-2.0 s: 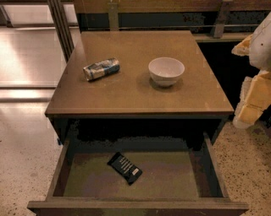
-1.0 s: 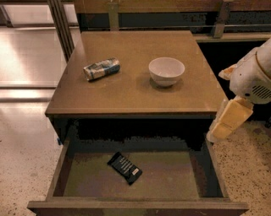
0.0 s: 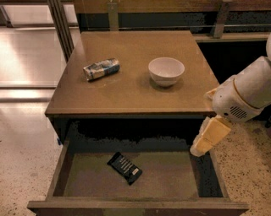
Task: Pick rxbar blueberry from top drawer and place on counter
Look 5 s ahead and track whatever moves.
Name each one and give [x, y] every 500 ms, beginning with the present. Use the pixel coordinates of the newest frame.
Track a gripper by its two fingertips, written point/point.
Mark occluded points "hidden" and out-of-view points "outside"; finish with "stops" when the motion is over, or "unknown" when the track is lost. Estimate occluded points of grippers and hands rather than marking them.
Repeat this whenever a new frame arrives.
robot gripper with yellow fingers: [195, 153]/[205, 95] [184, 163]/[198, 106] [167, 174]/[188, 119] [153, 177]/[181, 127] [145, 168]/[174, 125] [141, 168]/[169, 126] [139, 167]/[166, 126] [133, 176]/[159, 134] [125, 182]/[153, 140] [118, 188]/[147, 146] [114, 191]/[143, 148]

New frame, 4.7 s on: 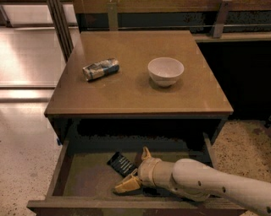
dark blue rxbar snack bar: [125, 168] [124, 169] [124, 170] [124, 170] [124, 170] [124, 169] [124, 167] [126, 166] [129, 167] [132, 164] [135, 153]
robot gripper with yellow fingers: [116, 190]/[145, 148] [113, 191]/[142, 148] [110, 192]/[139, 149] [109, 189]/[138, 149] [110, 188]/[137, 149] [112, 181]/[133, 152] [116, 168]/[125, 154] [119, 168]/[127, 154] [122, 169]/[130, 155] [125, 167]/[133, 152] [127, 157]/[135, 141]

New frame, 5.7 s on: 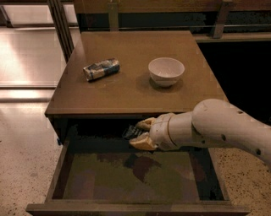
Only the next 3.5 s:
dark blue rxbar snack bar: [139, 138] [131, 121] [124, 110] [119, 102] [117, 95] [116, 90] [116, 88] [117, 86]
robot gripper with yellow fingers: [130, 143]/[137, 125] [123, 127]/[129, 109] [116, 117]/[121, 98] [110, 108]/[116, 89] [109, 99]/[114, 83] [108, 93]/[114, 79] [108, 90]/[114, 78] [109, 89]/[117, 74]

